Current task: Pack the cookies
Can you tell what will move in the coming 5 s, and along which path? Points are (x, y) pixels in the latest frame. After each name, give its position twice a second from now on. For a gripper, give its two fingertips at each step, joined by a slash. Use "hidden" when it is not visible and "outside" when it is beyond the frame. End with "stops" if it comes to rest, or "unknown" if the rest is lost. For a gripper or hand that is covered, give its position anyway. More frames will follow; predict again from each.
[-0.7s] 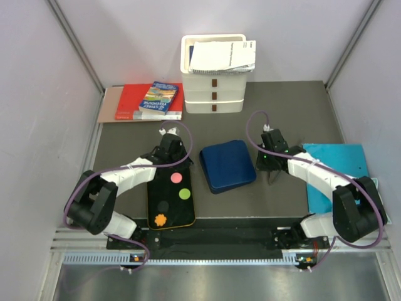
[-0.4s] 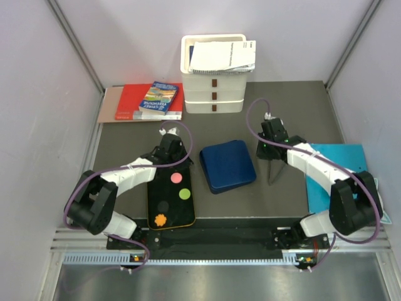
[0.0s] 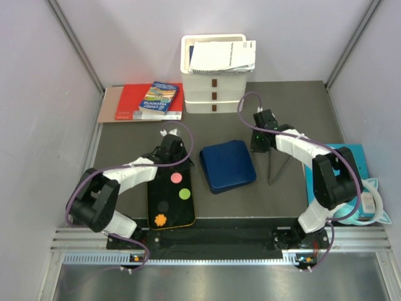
robot's left gripper: (193, 165)/(193, 165) (195, 167)/(195, 166) (195, 165)/(195, 165) (191, 163)/(191, 163) (188, 162)/(190, 162) (187, 161)/(190, 159) (186, 161)/(190, 160) (185, 162)/(189, 160) (184, 161)/(189, 159) (184, 159)/(189, 157) (193, 152)/(199, 149)
robot's right gripper: (253, 150)/(253, 150) (245, 150)/(245, 150) (249, 144)/(249, 144) (259, 153)/(259, 153) (262, 182)/(262, 182) (256, 183)/(256, 183) (254, 179)/(254, 179) (257, 178)/(257, 178) (246, 157)/(246, 157) (233, 150)/(233, 150) (230, 142)/(230, 142)

